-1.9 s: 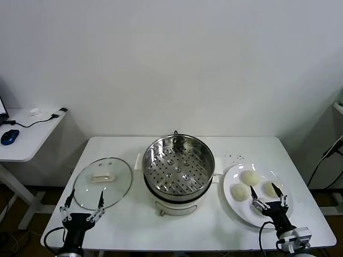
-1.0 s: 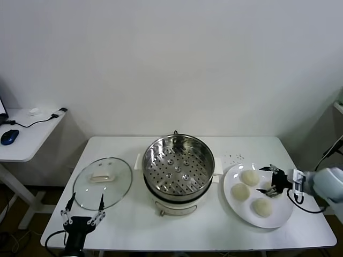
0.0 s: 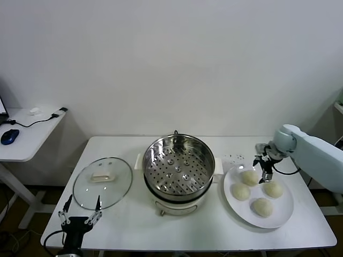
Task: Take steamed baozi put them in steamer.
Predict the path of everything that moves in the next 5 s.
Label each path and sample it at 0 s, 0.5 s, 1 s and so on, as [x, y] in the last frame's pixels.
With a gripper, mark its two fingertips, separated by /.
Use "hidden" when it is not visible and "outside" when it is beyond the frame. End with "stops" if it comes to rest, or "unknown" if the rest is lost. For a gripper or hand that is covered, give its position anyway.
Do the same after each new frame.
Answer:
white baozi: [250, 178] [250, 178] [249, 178] [250, 177] [226, 153] [201, 129] [189, 142] [180, 153] stops
robot's right gripper: [256, 166]/[260, 183] [252, 169]/[257, 186] [252, 172]/[255, 184] [252, 171]/[256, 181] [233, 136]/[241, 145] [192, 128]/[204, 133] [174, 145]/[186, 146] [174, 152]/[187, 153] [172, 147]/[192, 149] [197, 126]/[213, 139] [241, 144]/[248, 163]

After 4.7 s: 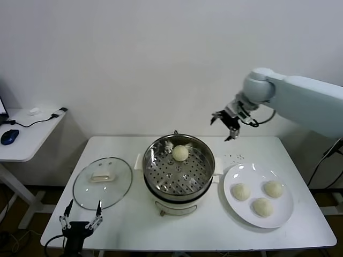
white baozi: [241, 192] [241, 192] [241, 192] [242, 189] [244, 186] [245, 183] [229, 146] [188, 133] [167, 157] [163, 168] [163, 168]
robot's left gripper: [72, 199]/[98, 200] [70, 200]/[97, 201] [70, 202]/[97, 202] [70, 203]/[96, 203] [70, 203]/[97, 203] [71, 203]/[97, 203] [74, 203]/[101, 204] [75, 205]/[101, 207] stops
robot's right gripper: [218, 125]/[230, 142] [247, 160]/[253, 179] [246, 178]/[250, 197] [242, 183]/[246, 201] [242, 186]/[244, 198] [245, 177]/[247, 188] [230, 134]/[231, 144] [183, 129]/[184, 140] [168, 155]/[169, 165] [165, 162]/[166, 175] [174, 150]/[175, 168]

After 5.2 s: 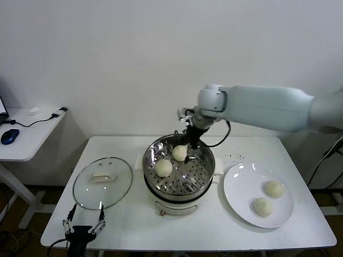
white baozi: [263, 207] [263, 207] [263, 207] [263, 207] [263, 206] [259, 193] [244, 169] [207, 165] [182, 173] [178, 184] [177, 185]
robot's left gripper: [75, 204]/[101, 205] [76, 202]/[102, 203] [76, 204]/[102, 204] [75, 206]/[101, 207] [75, 206]/[101, 207] [75, 207]/[101, 208] [75, 207]/[101, 208] [75, 208]/[101, 209] [77, 209]/[103, 210] stops
robot's right gripper: [187, 143]/[190, 162] [230, 156]/[237, 176] [255, 183]/[263, 204] [261, 195]/[268, 215] [262, 199]/[267, 213] [261, 193]/[266, 206] [237, 151]/[247, 162] [193, 143]/[207, 146] [174, 175]/[189, 174] [169, 186]/[189, 184] [171, 167]/[193, 169]

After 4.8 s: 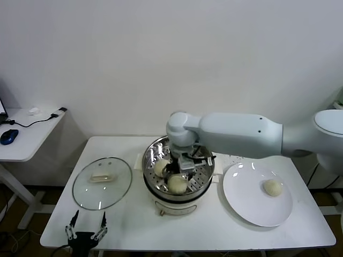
white baozi: [273, 187] [273, 187] [273, 187] [273, 187] [272, 187] [271, 187] [272, 185] [246, 157] [216, 140] [191, 152] [194, 167]
robot's left gripper: [78, 211]/[103, 212] [78, 210]/[104, 211] [78, 211]/[104, 212] [76, 211]/[102, 212] [76, 211]/[102, 212] [77, 211]/[103, 212] [77, 212]/[102, 213] [82, 210]/[107, 211] [87, 206]/[113, 209] [86, 208]/[111, 210] [85, 209]/[110, 211]
robot's right gripper: [167, 180]/[190, 179] [191, 138]/[208, 151] [248, 142]/[257, 160] [271, 168]/[278, 186] [272, 177]/[279, 195] [271, 180]/[276, 194] [273, 180]/[276, 191] [253, 153]/[254, 163] [211, 128]/[211, 138] [193, 147]/[193, 158] [196, 161]/[197, 171]

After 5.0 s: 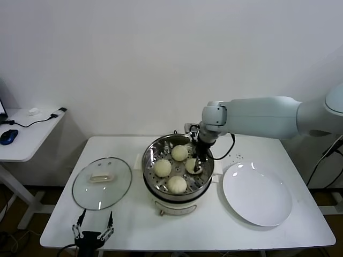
robot's left gripper: [85, 209]/[110, 211] [85, 208]/[111, 210] [86, 207]/[111, 209] [81, 202]/[106, 204] [76, 196]/[103, 199] [74, 182]/[99, 191] [87, 174]/[98, 187] [97, 170]/[102, 183] [99, 164]/[102, 176] [98, 161]/[100, 171] [97, 165]/[97, 168]
robot's right gripper: [196, 161]/[197, 171] [196, 157]/[198, 174] [197, 147]/[199, 165] [199, 128]/[195, 146] [219, 119]/[207, 133] [240, 122]/[224, 131] [261, 144]/[243, 149] [269, 155]/[250, 159] [272, 159]/[253, 163] [273, 162]/[254, 166] [273, 162]/[254, 167]

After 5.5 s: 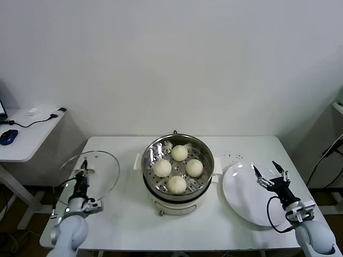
glass lid with white handle: [87, 178] [74, 169] [100, 156] [141, 153] [169, 159] [179, 162] stops
robot's left gripper: [85, 161]/[85, 162] [68, 150]/[68, 151] [97, 134]/[97, 136] [141, 130]/[142, 131] [174, 135]/[174, 137] [178, 140]/[178, 142] [175, 143]/[175, 144] [175, 144]/[175, 146] [173, 144]/[173, 146] [167, 143]/[168, 153] [154, 146]/[161, 162]

